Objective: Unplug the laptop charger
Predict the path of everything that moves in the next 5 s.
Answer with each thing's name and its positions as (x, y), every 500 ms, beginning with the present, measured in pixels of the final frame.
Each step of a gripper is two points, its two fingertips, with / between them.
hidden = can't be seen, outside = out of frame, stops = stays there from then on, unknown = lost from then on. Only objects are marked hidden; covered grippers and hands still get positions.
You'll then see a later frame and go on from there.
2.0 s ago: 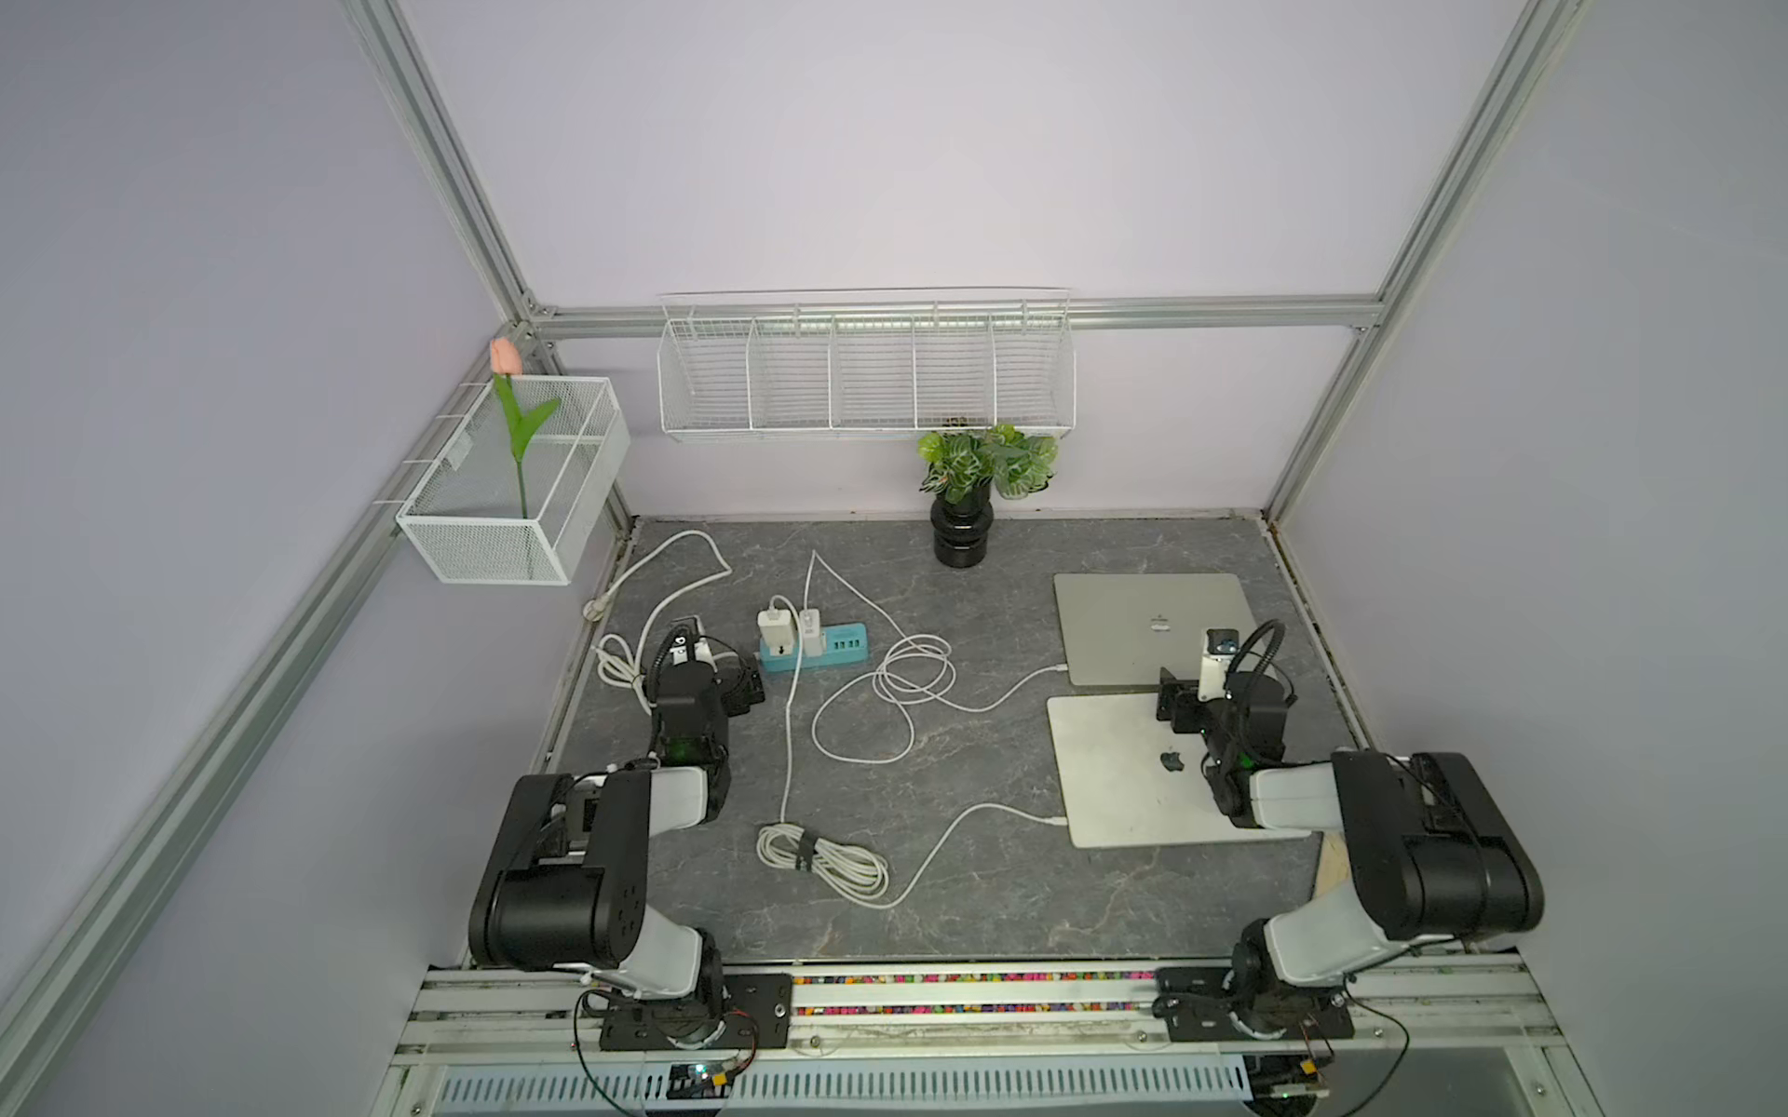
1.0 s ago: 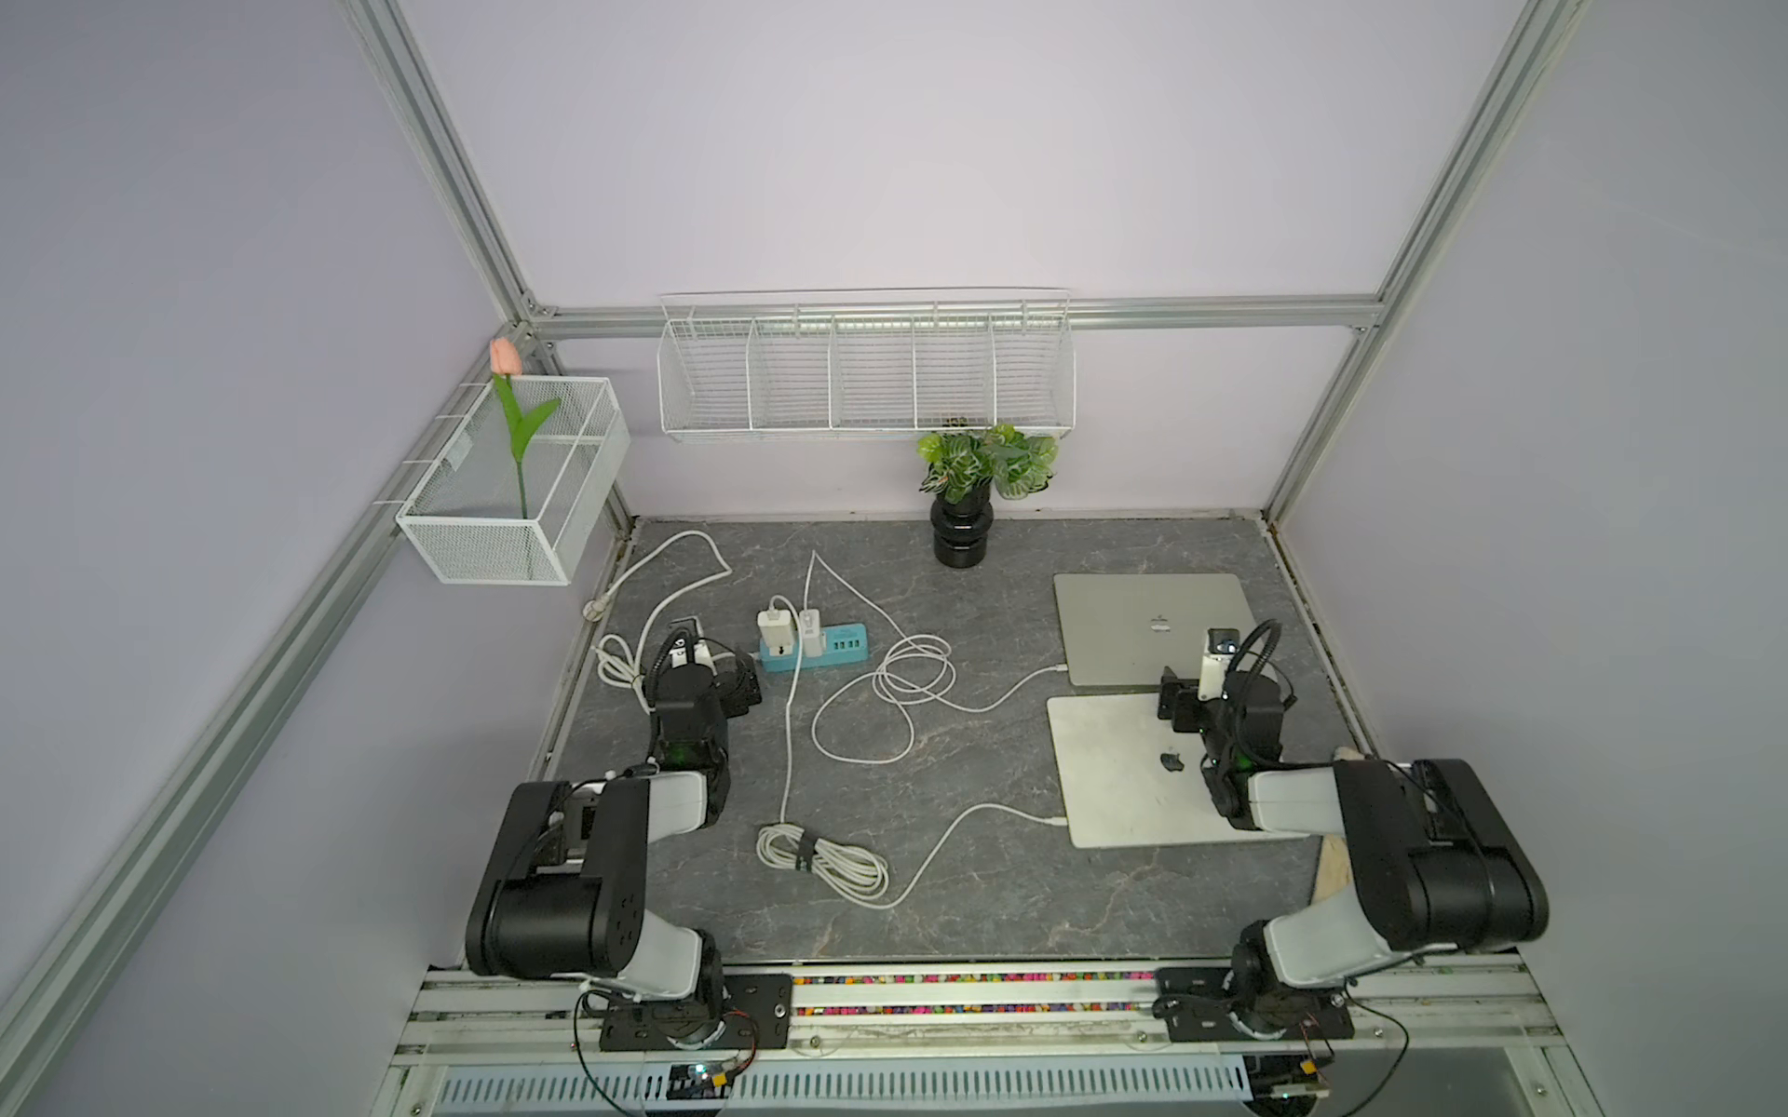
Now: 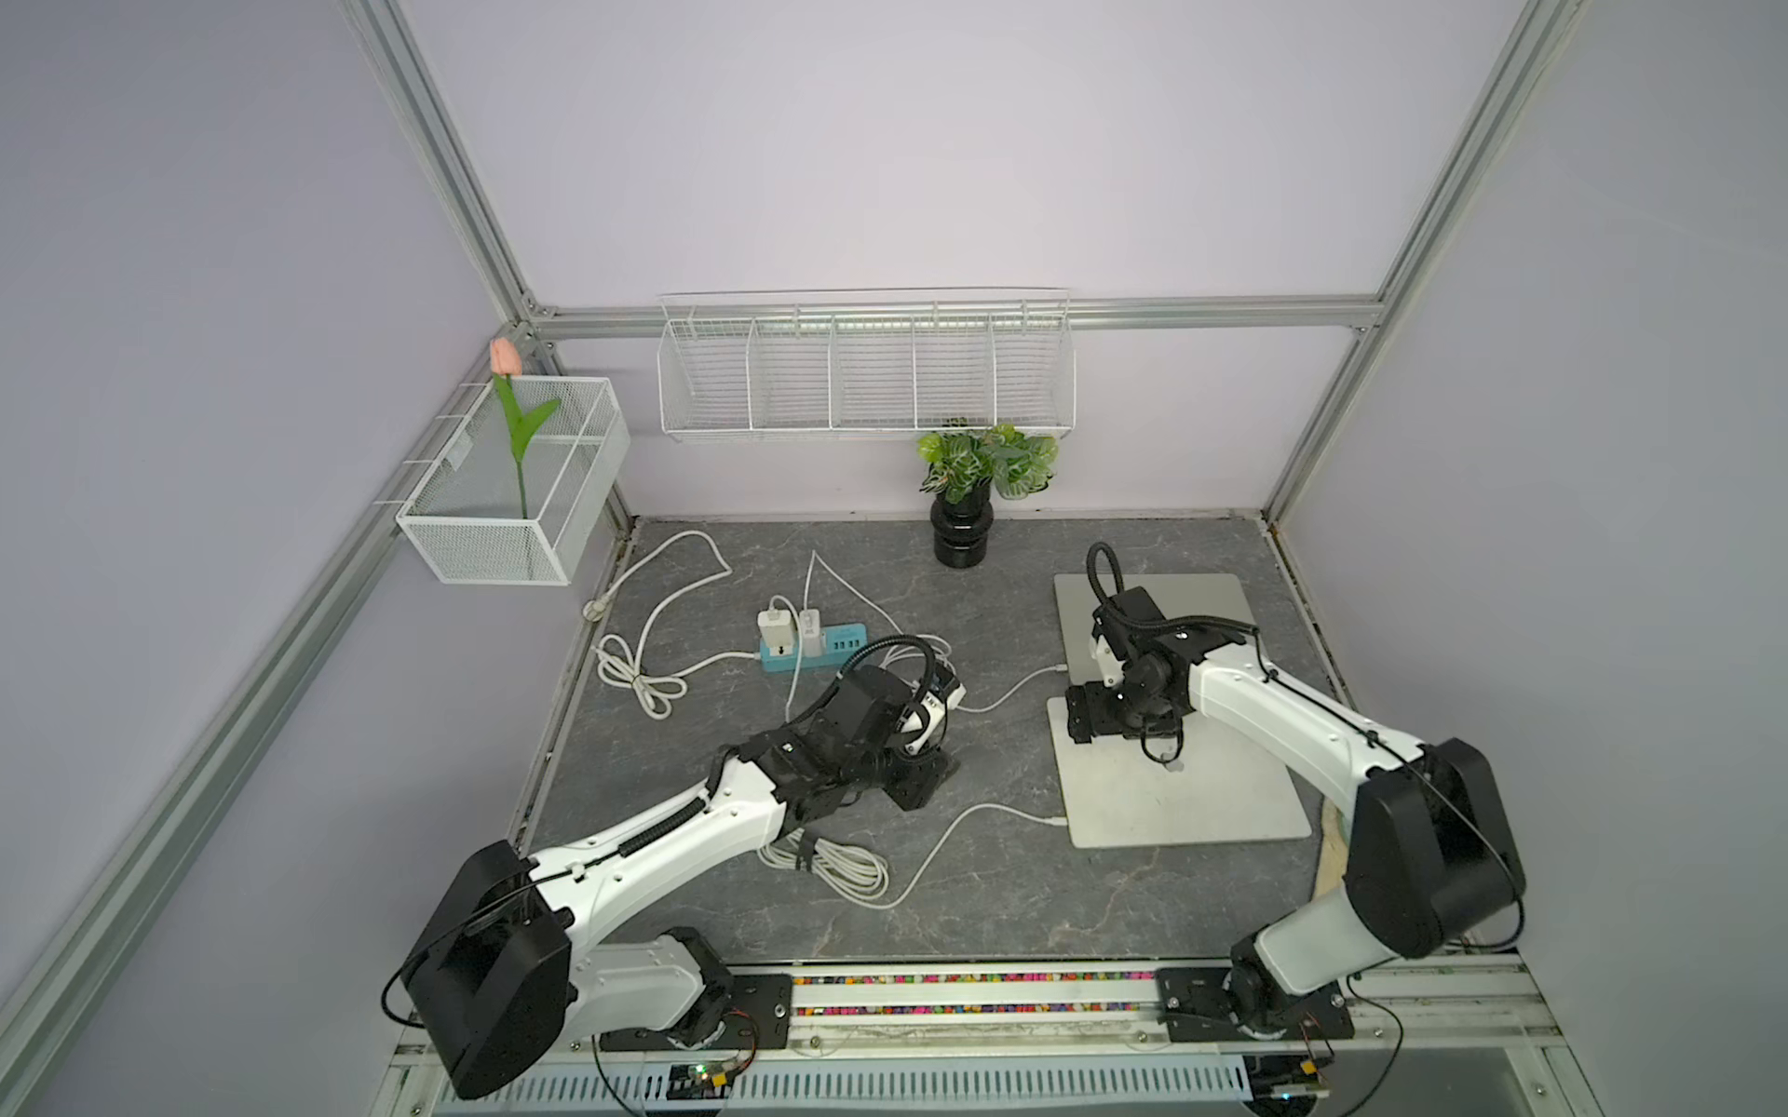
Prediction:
robot's left gripper: (926, 736)/(956, 764) (977, 647)/(1002, 667) (1015, 654)/(1037, 681) (1027, 674)/(1040, 691) (1032, 688)/(1032, 688) (1028, 687)/(1028, 688) (1018, 685)/(1019, 686) (1016, 677)/(1027, 692) (1041, 659)/(1054, 676) (1039, 673)/(1040, 674) (1024, 671)/(1024, 672)
robot's right gripper: (1070, 732)/(1130, 728) (1062, 651)/(1119, 651) (1061, 624)/(1116, 621) (1066, 633)/(1118, 629) stops

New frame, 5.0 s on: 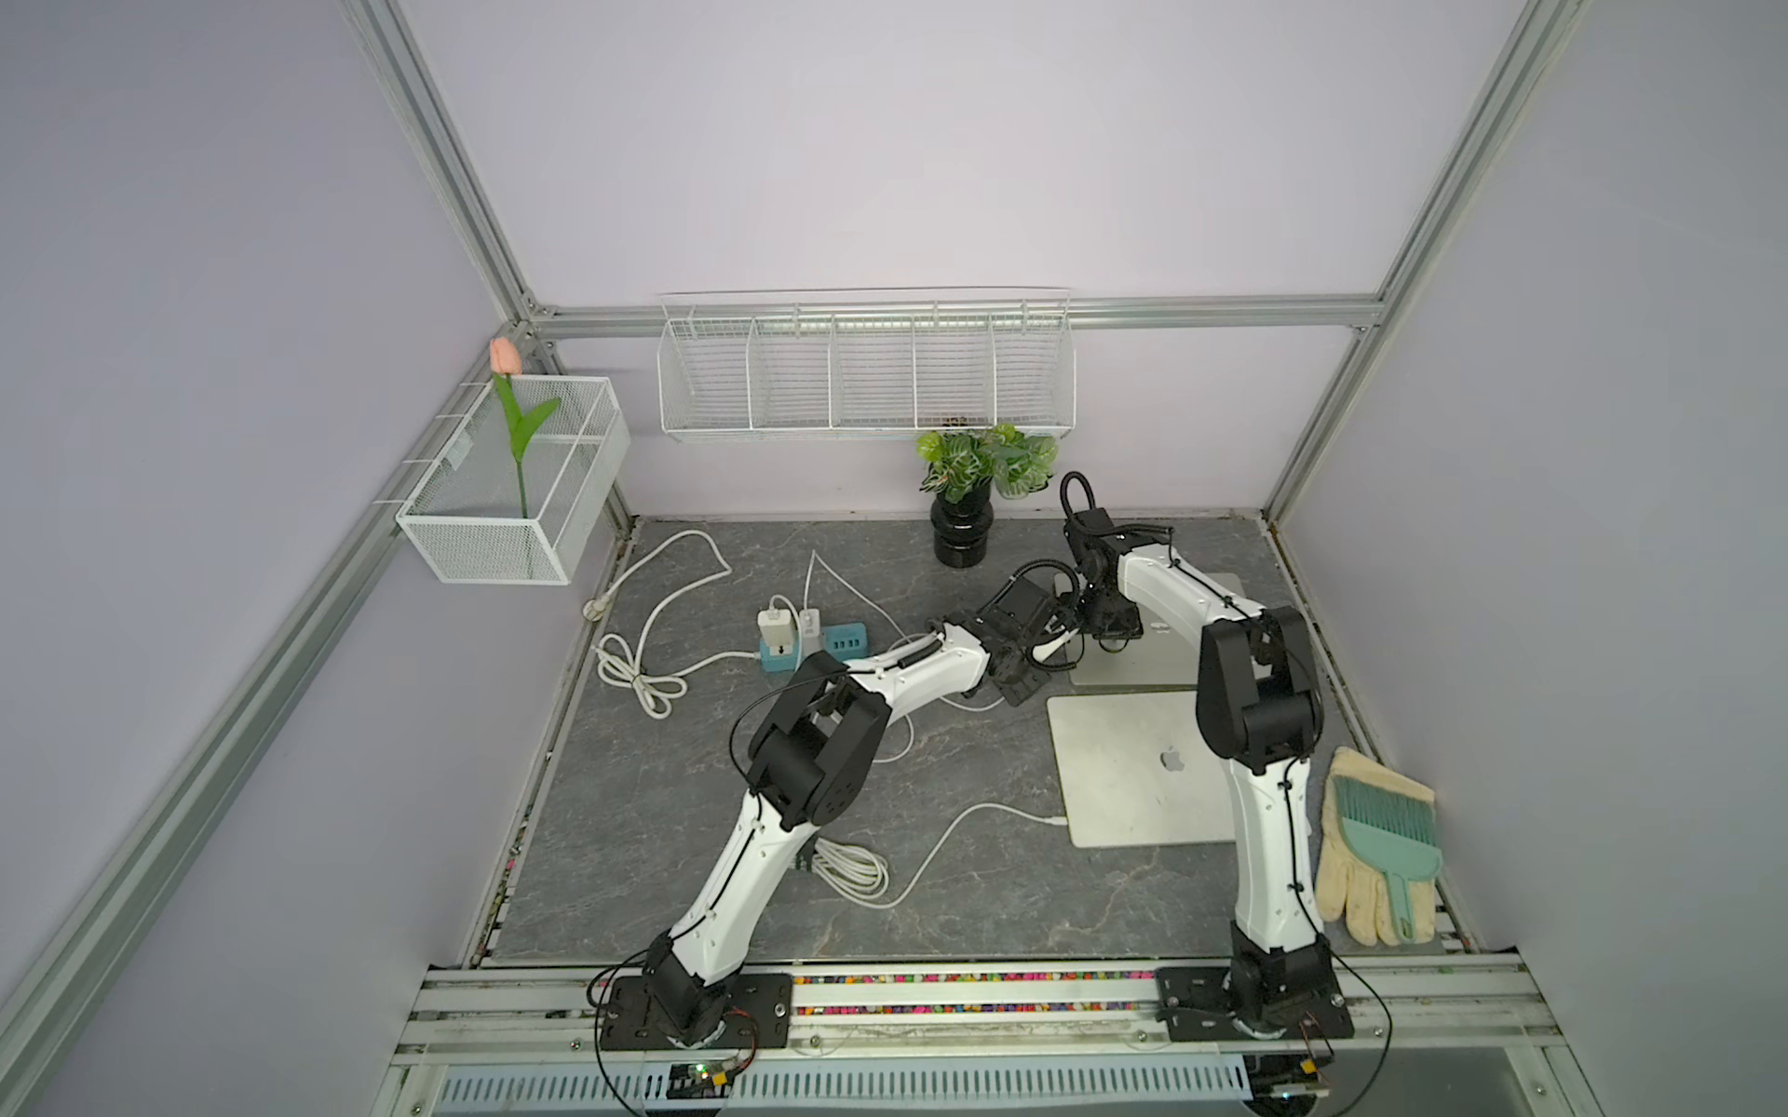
grey laptop: (1159, 628) (1162, 628) (1166, 628) (1168, 628) (1171, 628) (1181, 628) (1210, 628) stops
robot's left gripper: (1024, 671)/(1024, 672) (993, 671)/(993, 672) (1004, 664)/(1021, 684) (1024, 675)/(1040, 697) (1014, 679)/(1015, 680) (996, 673)/(996, 674) (1009, 608)/(1027, 623) (825, 533)/(851, 535) (805, 570)/(825, 571) (806, 575)/(824, 576) (811, 589)/(813, 589)
robot's right gripper: (1064, 640)/(1114, 636) (1071, 639)/(1120, 638) (1097, 639)/(1147, 642) (1065, 638)/(1114, 637) (1064, 637)/(1115, 633) (1091, 640)/(1143, 634) (1090, 617)/(1143, 614) (960, 587)/(1007, 580) (847, 587)/(887, 581) (845, 599)/(885, 596) (835, 611)/(874, 611)

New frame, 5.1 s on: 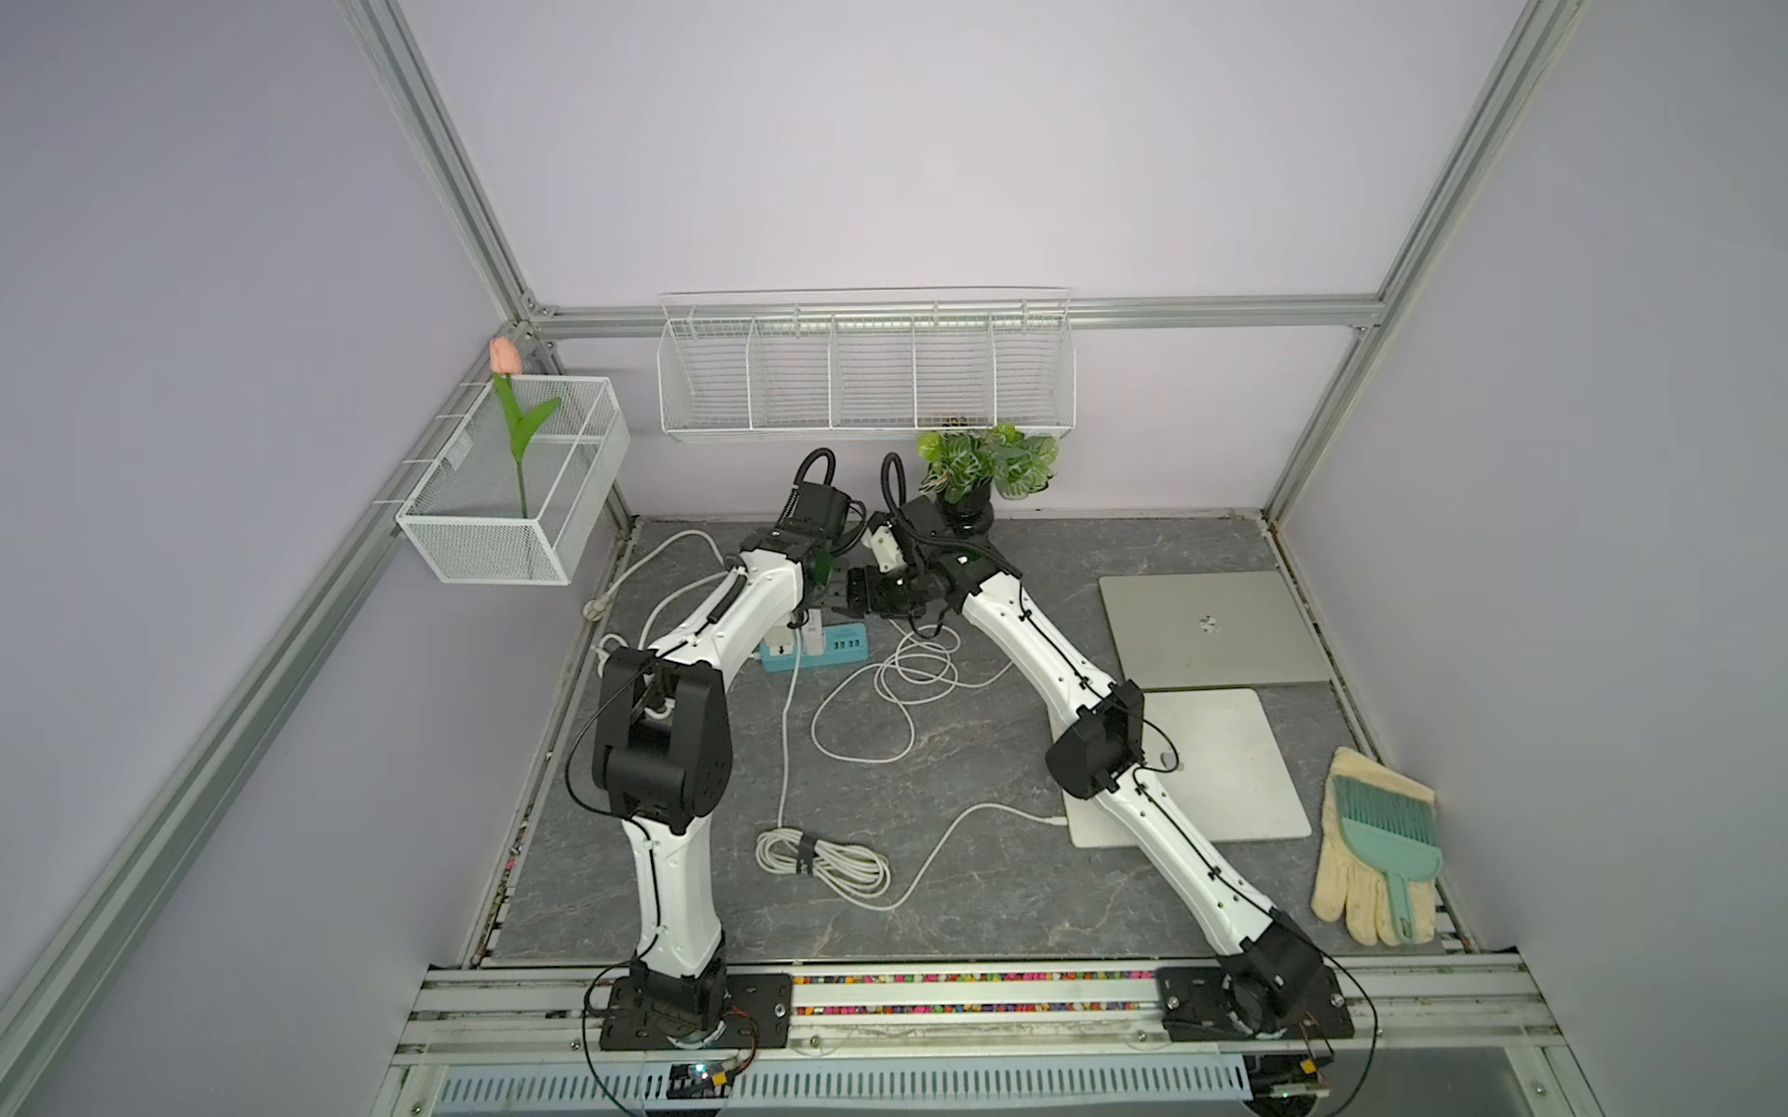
robot's left gripper: (810, 589)/(812, 589) (811, 591)/(813, 591) (811, 590)/(813, 590) (813, 589)/(814, 589) (814, 549)/(815, 549) (816, 531)/(819, 530) (855, 536)/(857, 536) (869, 547)/(871, 547) (986, 621)/(988, 621) (922, 586)/(980, 592) (815, 570)/(856, 569)
robot's right gripper: (832, 607)/(871, 608) (812, 615)/(849, 618) (815, 622)/(853, 624) (816, 622)/(854, 623) (816, 620)/(854, 619) (859, 607)/(904, 590) (916, 599)/(956, 563) (1026, 666)/(1054, 603) (1029, 632)/(1077, 577) (974, 593)/(1027, 553) (882, 611)/(927, 585)

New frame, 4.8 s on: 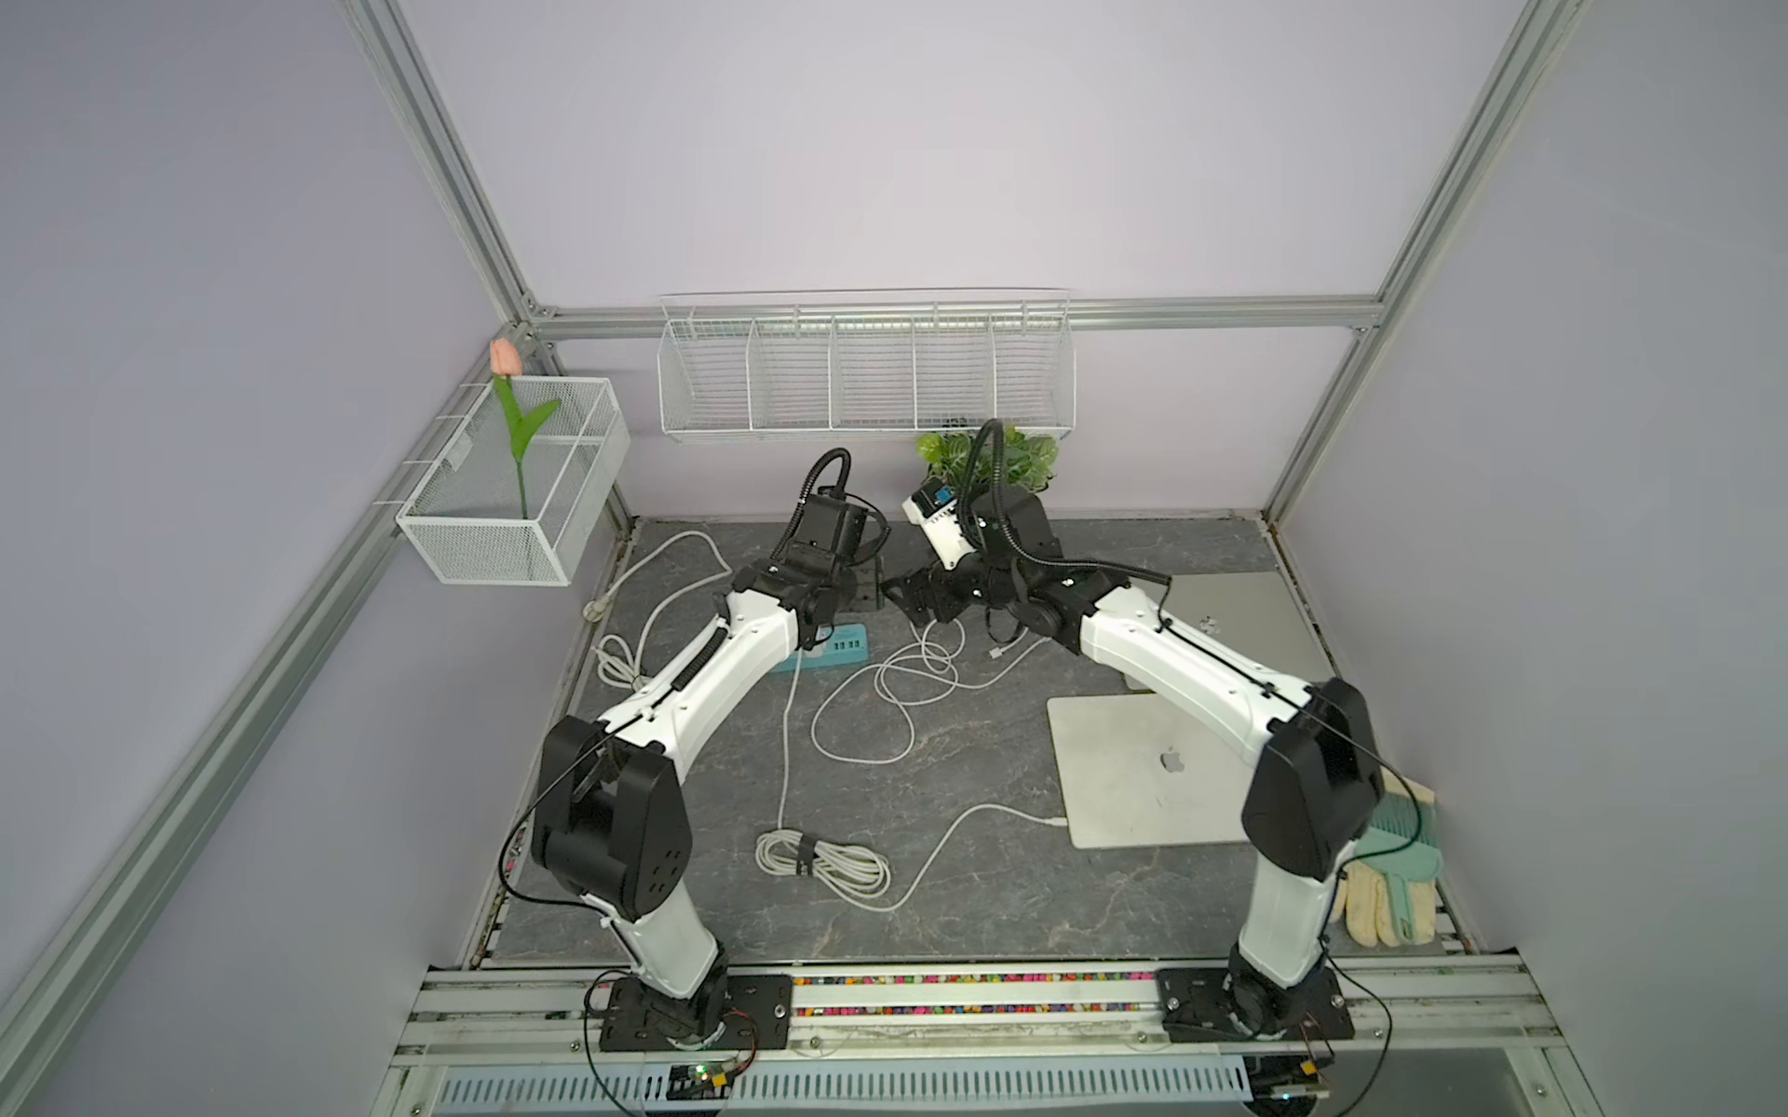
small white charger: hidden (810, 628) (810, 628) (810, 628) (810, 628) (810, 628) (810, 628) (811, 627) (818, 623) (833, 598) (988, 577)
robot's left gripper: (827, 578)/(874, 577) (812, 583)/(845, 582) (808, 607)/(839, 604) (801, 613)/(833, 609) (802, 616)/(834, 612) (798, 614)/(830, 607) (801, 618)/(825, 612) (807, 626)/(823, 622) (808, 624)/(824, 621) (819, 584)/(836, 581) (1006, 529)/(1023, 530)
robot's right gripper: (884, 587)/(929, 555) (892, 621)/(939, 597) (900, 624)/(948, 600) (902, 628)/(949, 604) (903, 627)/(951, 603) (904, 628)/(952, 603) (907, 634)/(954, 609) (907, 634)/(954, 608) (908, 631)/(956, 606) (920, 630)/(968, 607) (1030, 597)/(1083, 590)

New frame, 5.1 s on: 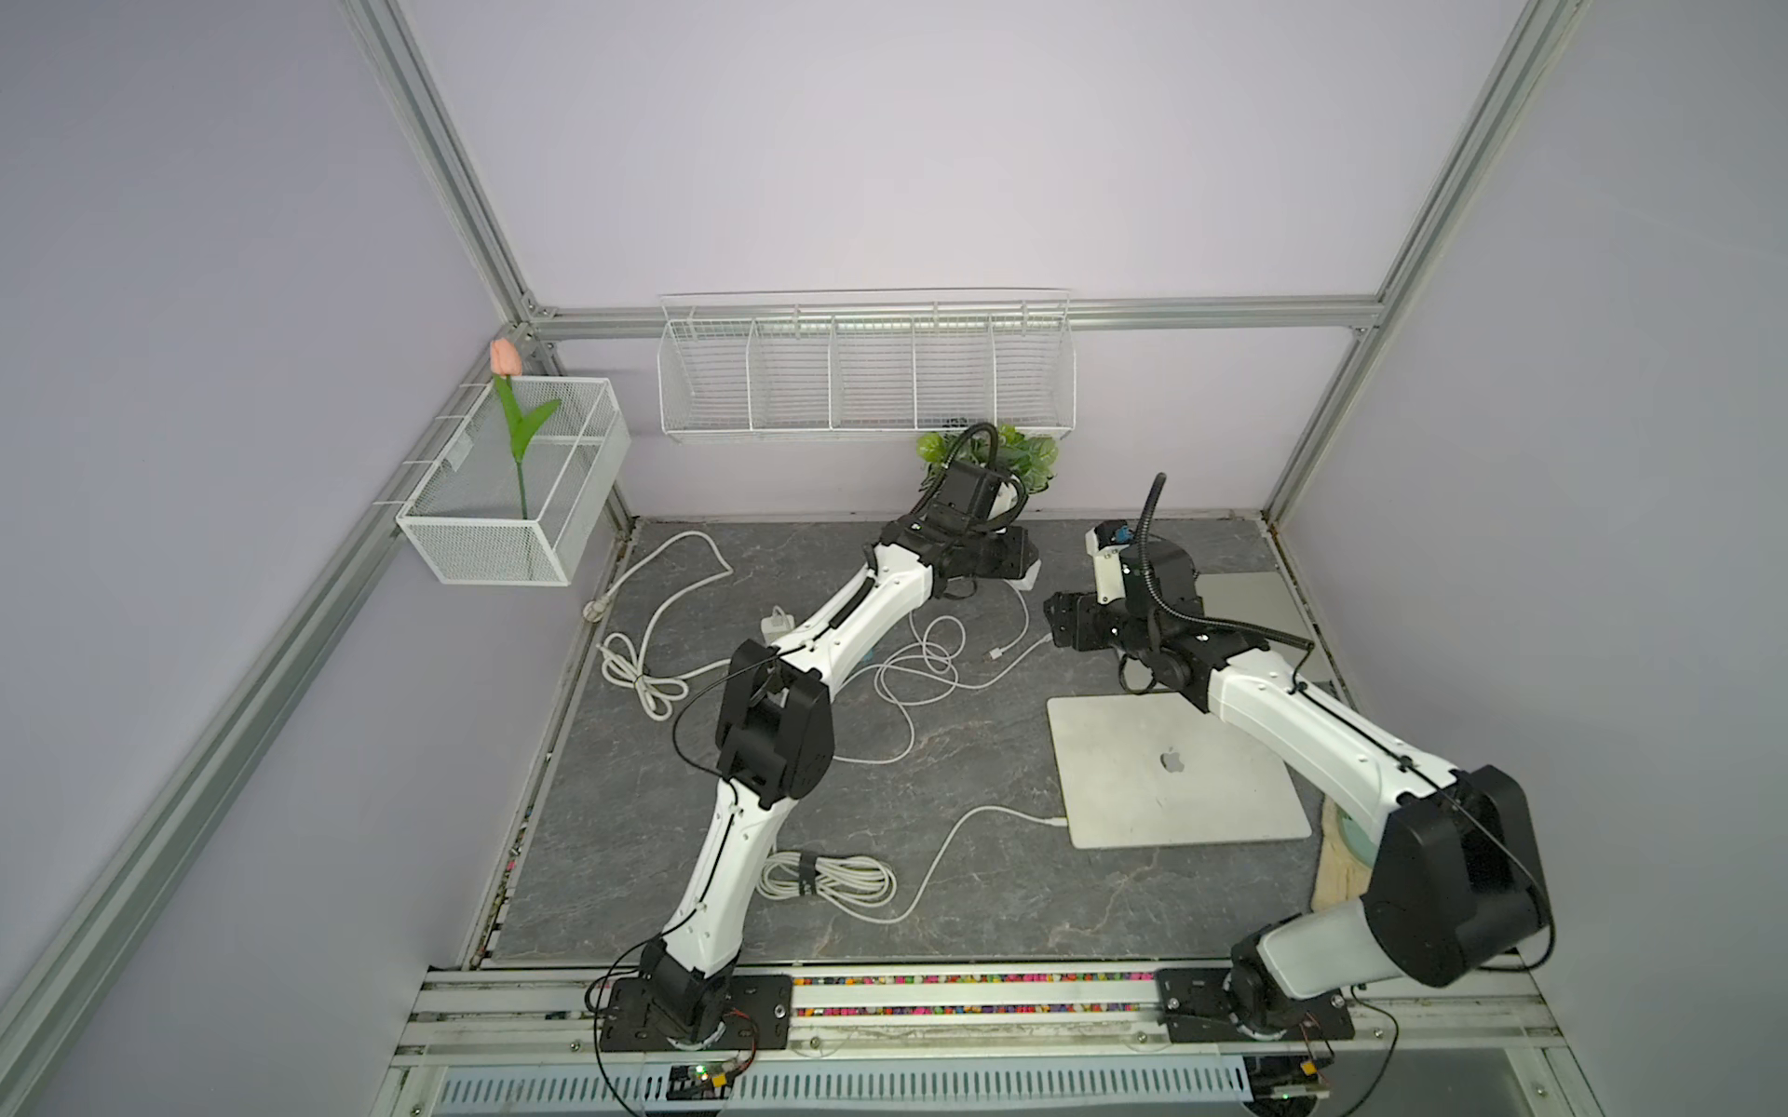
small white charger: (1023, 572) (1025, 618) (1018, 609) (997, 603) stops
robot's left gripper: (1020, 554)/(1036, 554) (1028, 597)/(1048, 595) (961, 507)/(1001, 504) (948, 689)/(981, 711) (1000, 775)/(1022, 806) (1004, 794)/(1018, 824) (1009, 804)/(1018, 835) (1014, 811)/(1015, 813) (997, 791)/(998, 793) (1011, 734)/(1013, 740) (954, 620)/(987, 650)
robot's right gripper: (1043, 606)/(1097, 600) (1064, 613)/(1118, 611) (1019, 607)/(1070, 601) (1035, 669)/(1089, 661) (1067, 763)/(1123, 752) (1055, 767)/(1112, 756) (1038, 754)/(1095, 745) (1047, 752)/(1104, 741) (1070, 742)/(1127, 737) (1082, 732)/(1141, 727) (1018, 649)/(1076, 641)

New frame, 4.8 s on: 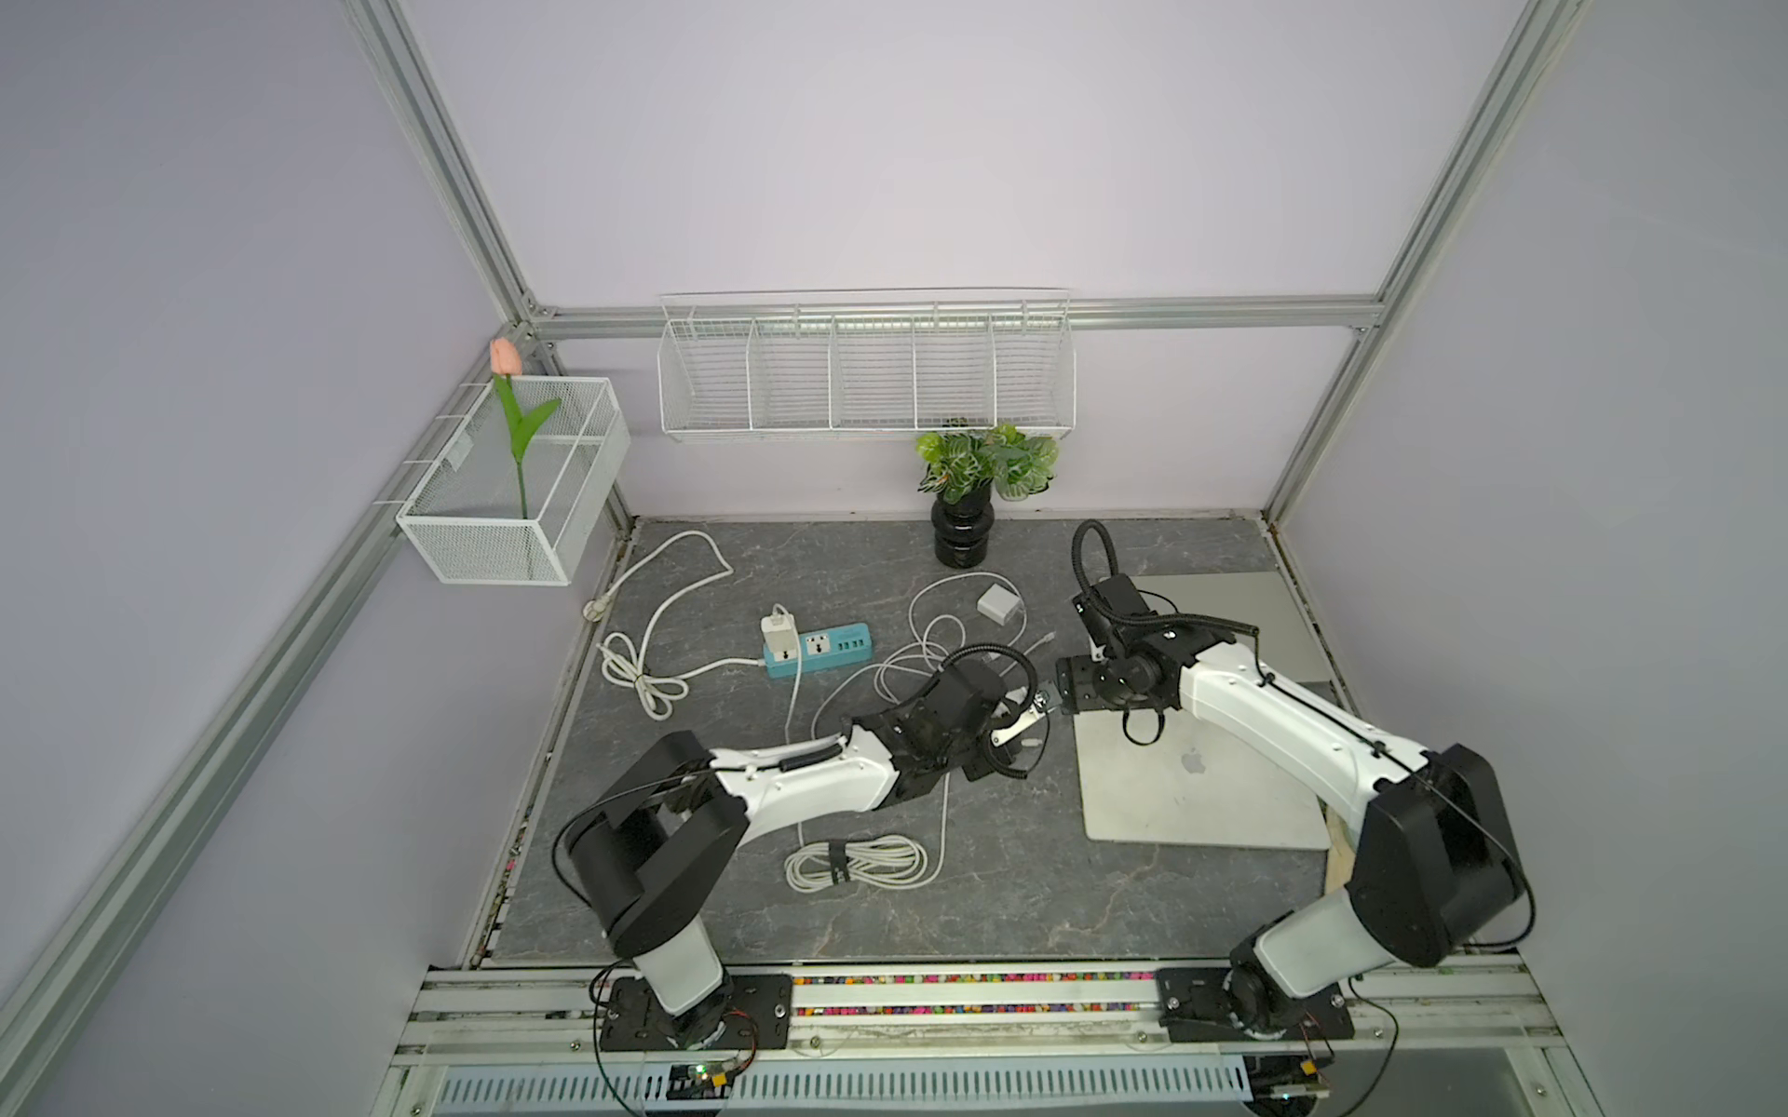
robot's left gripper: (1002, 700)/(1016, 729) (754, 534)/(802, 530) (700, 614)/(725, 599) (726, 620)/(746, 607) (751, 617)/(767, 607) (757, 617)/(768, 611) (758, 636)/(774, 625) (751, 620)/(770, 606) (768, 623)/(780, 614) stops
robot's right gripper: (1064, 691)/(1124, 686) (920, 606)/(972, 596) (806, 560)/(849, 544) (795, 594)/(835, 577) (785, 614)/(824, 597) (777, 615)/(800, 604) stops

